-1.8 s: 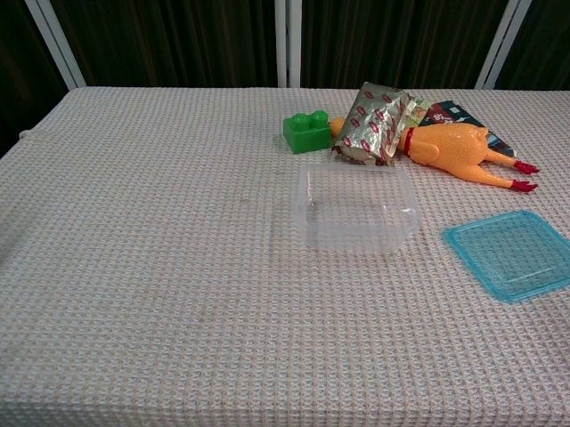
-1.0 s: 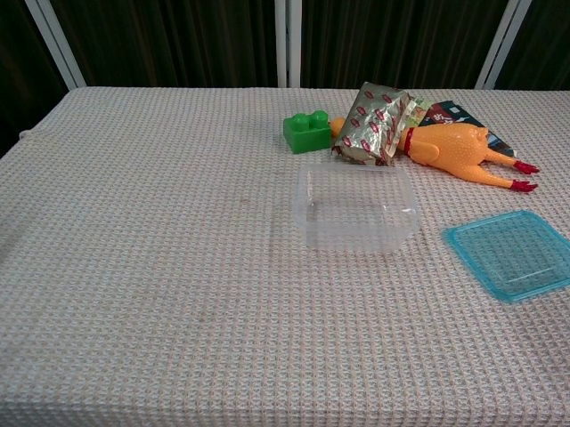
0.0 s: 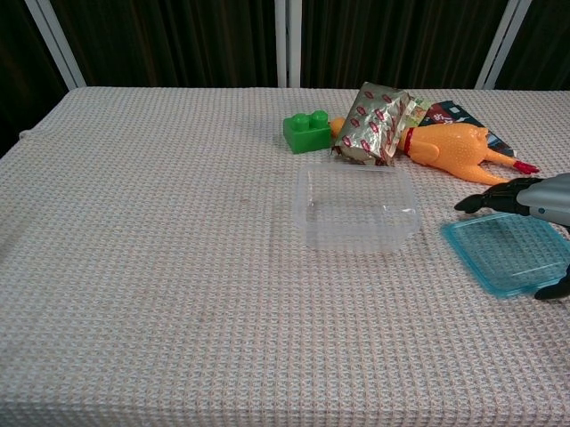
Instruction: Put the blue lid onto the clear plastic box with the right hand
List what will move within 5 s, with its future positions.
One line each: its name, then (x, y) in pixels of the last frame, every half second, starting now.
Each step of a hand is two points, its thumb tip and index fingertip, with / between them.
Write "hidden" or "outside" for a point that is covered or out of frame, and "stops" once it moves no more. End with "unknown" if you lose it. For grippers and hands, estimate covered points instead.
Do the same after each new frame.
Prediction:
blue plastic lid: (512, 252) (511, 250) (514, 244) (514, 216) (478, 179) (404, 181) (367, 189) (366, 194) stops
right robot hand: (536, 296)/(455, 207) (535, 294)/(456, 205) (535, 286)/(461, 196) (529, 257)/(465, 163) (482, 218)/(433, 119) (396, 216)/(363, 121) (355, 225)/(330, 133) (352, 229)/(329, 139) (352, 232)/(330, 143) stops

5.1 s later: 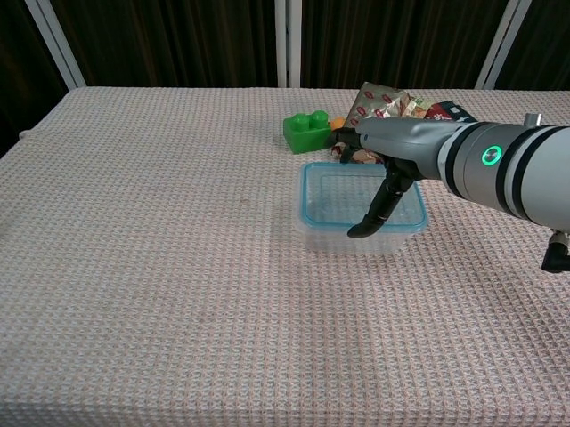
right robot hand: (348, 234)/(326, 145) (357, 236)/(333, 148) (347, 237)/(324, 148) (359, 248)/(329, 155) (384, 251)/(341, 150) (411, 270)/(363, 165) (412, 274)/(365, 170) (384, 282)/(323, 167) (354, 305)/(289, 193) (351, 312)/(288, 202) (353, 251)/(304, 145)

